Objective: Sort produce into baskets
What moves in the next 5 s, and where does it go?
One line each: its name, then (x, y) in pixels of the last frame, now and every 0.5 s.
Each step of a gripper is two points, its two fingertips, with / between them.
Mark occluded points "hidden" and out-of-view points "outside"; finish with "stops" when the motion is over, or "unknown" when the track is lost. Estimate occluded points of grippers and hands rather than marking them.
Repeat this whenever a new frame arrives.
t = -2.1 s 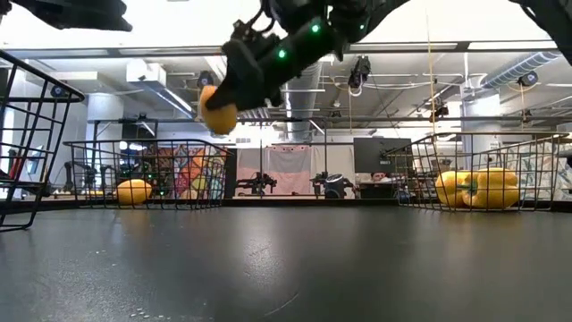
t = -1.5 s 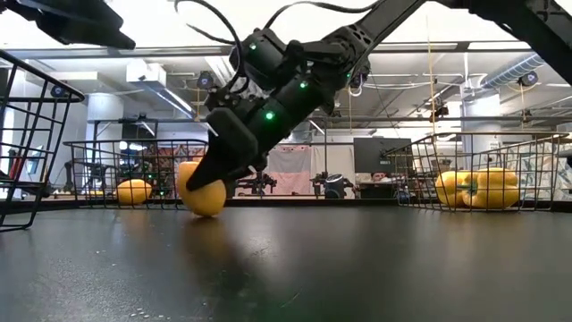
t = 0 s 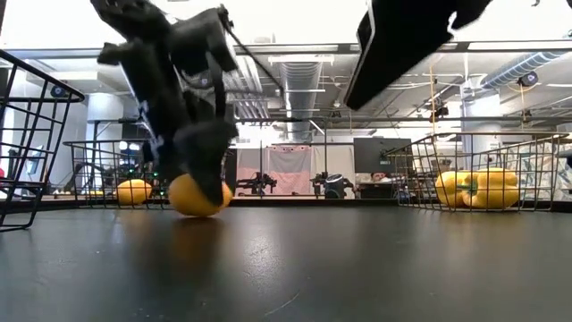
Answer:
small orange-yellow lemon: (199, 194) (187, 190) (177, 145) (165, 111) (154, 153) (159, 164) (160, 176) (159, 193) stops
left gripper: (190, 199)/(220, 205) (181, 202)/(206, 212) (170, 156)/(194, 166) (158, 120)/(181, 129) (150, 164)/(165, 171) (158, 177)/(170, 182) (154, 177)/(171, 180) (160, 146)/(181, 142) (181, 61)/(198, 57) (183, 2)/(200, 4) (177, 0)/(195, 0)
right gripper: (352, 110)/(345, 104) (358, 129)/(351, 122) (357, 129)/(350, 123) (356, 127)/(349, 121) (361, 135)/(354, 129) (368, 145)/(362, 139) (375, 156)/(368, 150) (378, 131)/(371, 126) (385, 97)/(379, 91) outside outside

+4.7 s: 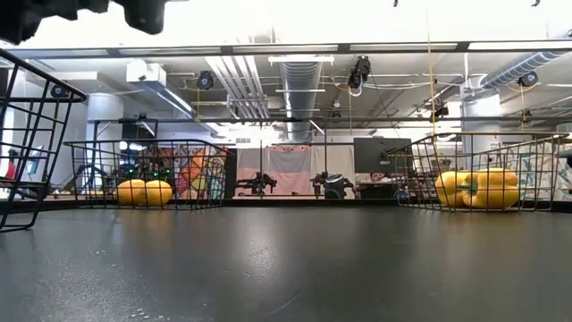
large yellow lemon: hidden hidden hidden hidden hidden hidden hidden hidden (313, 163) (292, 184) (295, 170)
left gripper: outside (182, 0)/(200, 0) (206, 0)/(226, 0) (232, 0)/(252, 0) (242, 0)/(262, 0) (244, 0)/(265, 0) (244, 0)/(264, 0) (243, 0)/(262, 0) (244, 2)/(261, 2) (245, 6)/(259, 5) (247, 6)/(259, 6)
right gripper: outside outside outside outside outside outside outside outside (280, 161)/(319, 162) (260, 184)/(304, 183) (264, 170)/(307, 173)

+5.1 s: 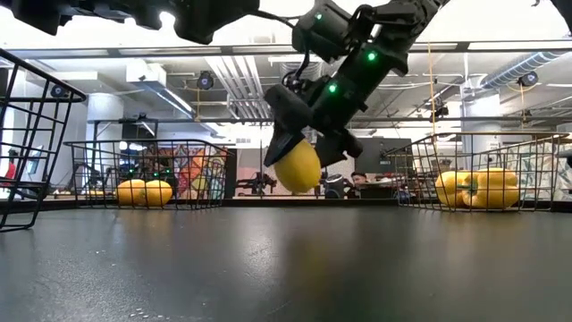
large yellow lemon: (297, 165) (298, 182) (285, 184) (273, 187) (258, 192) (257, 193) (257, 193) (258, 193) (264, 193) (267, 193) (269, 192)
left gripper: (247, 6)/(259, 5) (248, 8)/(260, 7) (247, 13)/(259, 11) (246, 19)/(257, 15) (231, 84)/(242, 81) (254, 119)/(279, 110) (250, 147)/(284, 137) (240, 173)/(281, 165) (241, 186)/(286, 183) (244, 186)/(289, 187) (248, 187)/(291, 192)
right gripper: (265, 165)/(308, 170) (265, 184)/(311, 183) (266, 200)/(304, 198) (268, 216)/(298, 212) (327, 180)/(346, 176) (354, 53)/(369, 72) (381, 47)/(389, 60) (409, 72)/(408, 71) (417, 84)/(412, 79) (416, 94)/(410, 87) (419, 101)/(412, 93)

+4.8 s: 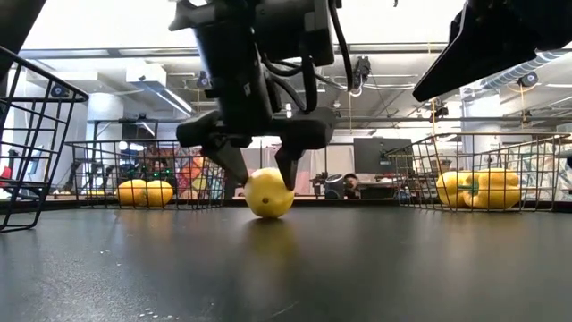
large yellow lemon: (269, 192) (270, 192) (271, 192) (269, 192) (262, 193) (260, 187) (216, 142) (186, 138) (186, 180) (184, 191) (183, 191)
left gripper: (247, 187)/(291, 191) (250, 186)/(290, 194) (253, 185)/(289, 198) (252, 186)/(288, 201) (242, 194)/(282, 214) (240, 188)/(272, 209) (197, 142)/(225, 159) (167, 138)/(194, 149) (167, 163)/(196, 169) (186, 119)/(211, 119) (122, 54)/(143, 53)
right gripper: (419, 101)/(413, 94) (418, 100)/(412, 93) (417, 99)/(410, 91) (415, 101)/(410, 94) (415, 102)/(410, 96) (416, 102)/(411, 96) (419, 104)/(413, 97) (420, 105)/(414, 99) (424, 111)/(418, 103) (431, 98)/(422, 89) (404, 87)/(397, 79)

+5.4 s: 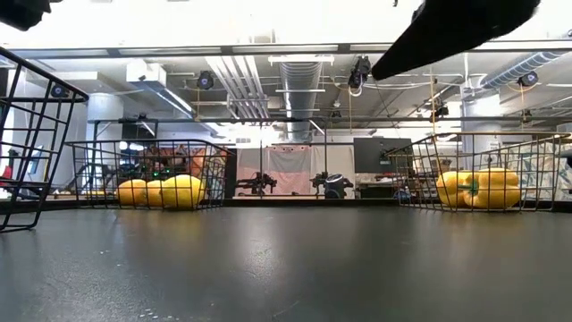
left gripper: (54, 0)/(71, 0) (69, 0)/(90, 3) (85, 0)/(108, 5) (100, 0)/(127, 8) (138, 34)/(126, 20) (147, 52)/(145, 47) (147, 59)/(146, 55) (148, 67)/(146, 63) (148, 75)/(146, 71) (148, 82)/(147, 79) (148, 84)/(147, 80)
right gripper: (376, 80)/(371, 72) (397, 65)/(389, 72) (417, 49)/(407, 72) (437, 33)/(425, 72) (399, 77)/(398, 92) (394, 103)/(394, 108) (393, 111)/(395, 115) (396, 107)/(398, 111) (399, 103)/(400, 107) (402, 98)/(403, 103) (426, 77)/(427, 82)

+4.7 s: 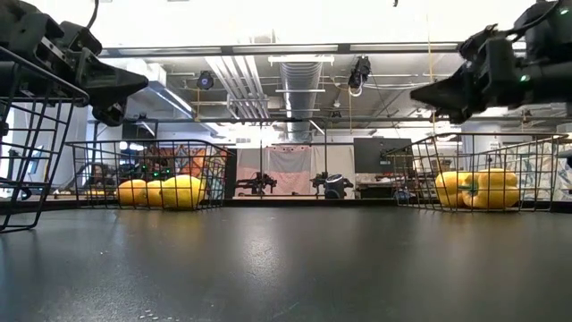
left gripper: (148, 83)/(147, 80) (148, 84)/(147, 80) (139, 59)/(137, 55) (137, 58)/(135, 53) (135, 50)/(133, 45) (144, 58)/(142, 54) (155, 80)/(153, 76) (157, 72)/(155, 68) (157, 71)/(155, 67) (158, 75)/(156, 70) (158, 76)/(156, 72)
right gripper: (410, 93)/(411, 98) (437, 67)/(438, 72) (461, 44)/(463, 49) (468, 32)/(470, 36) (464, 55)/(466, 60) (462, 66)/(464, 70) stops

